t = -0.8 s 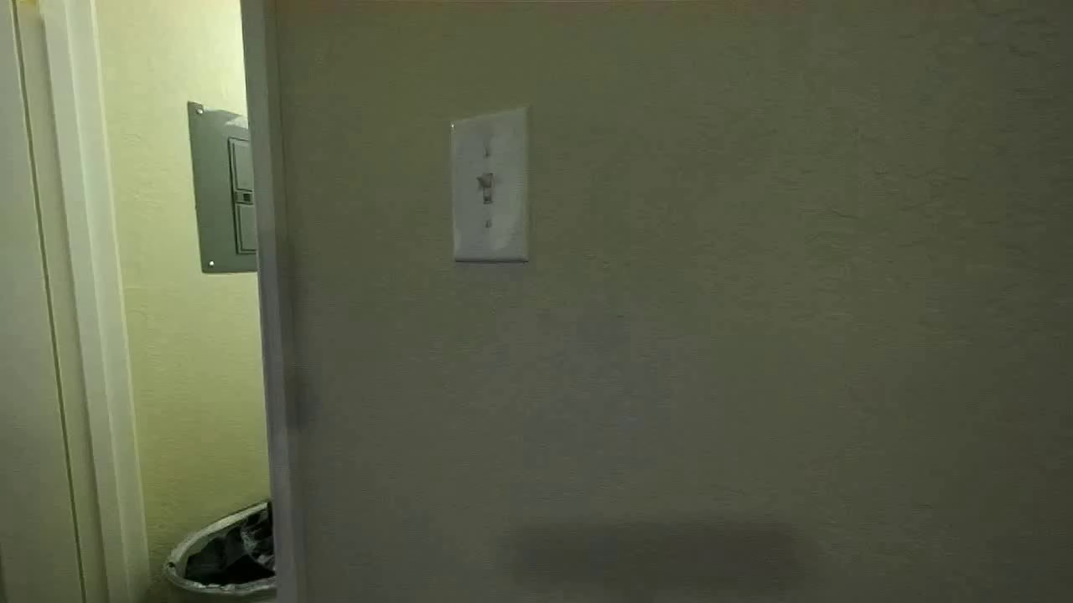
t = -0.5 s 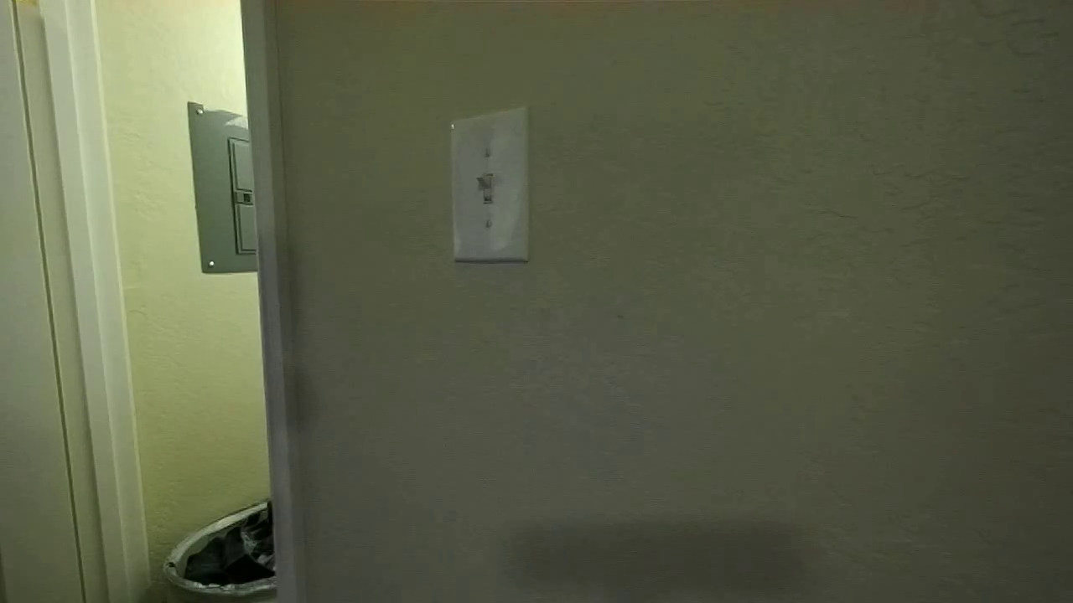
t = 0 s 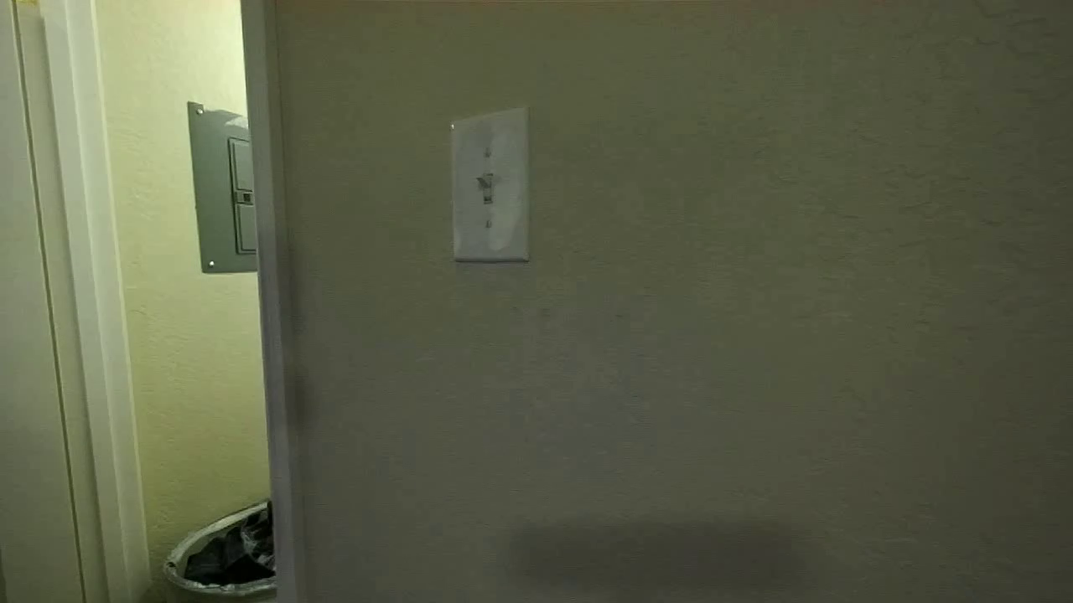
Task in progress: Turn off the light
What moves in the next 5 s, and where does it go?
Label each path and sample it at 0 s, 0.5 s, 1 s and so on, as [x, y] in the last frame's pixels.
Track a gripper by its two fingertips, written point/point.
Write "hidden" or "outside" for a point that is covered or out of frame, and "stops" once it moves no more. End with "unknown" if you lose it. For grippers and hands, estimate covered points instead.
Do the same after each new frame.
gripper: outside outside outside [226, 467]/[141, 426] [326, 422]/[238, 394] [352, 411]/[265, 387] [445, 325]/[366, 319] [470, 257]/[432, 260] [481, 209]/[480, 209] [490, 170]/[486, 172] [481, 120]/[477, 122]

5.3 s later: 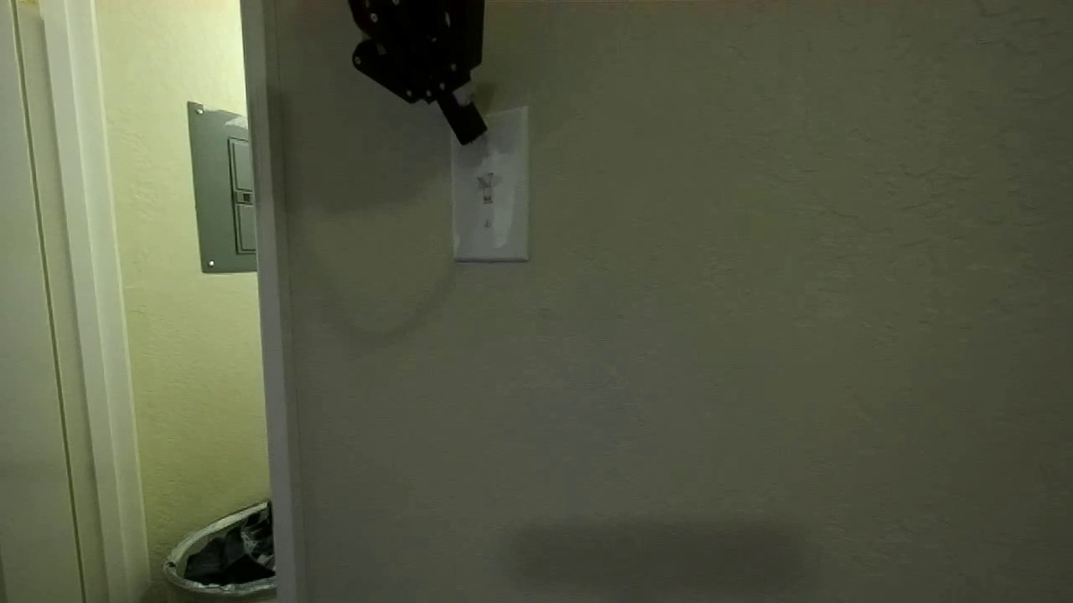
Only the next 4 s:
gripper: [478, 136]/[474, 138] [494, 189]/[490, 190] [498, 183]/[494, 184] [489, 165]/[485, 166] [485, 165]/[481, 167] [473, 202]/[470, 203] [457, 224]/[453, 225] [395, 327]/[392, 327] [317, 441]/[314, 439]

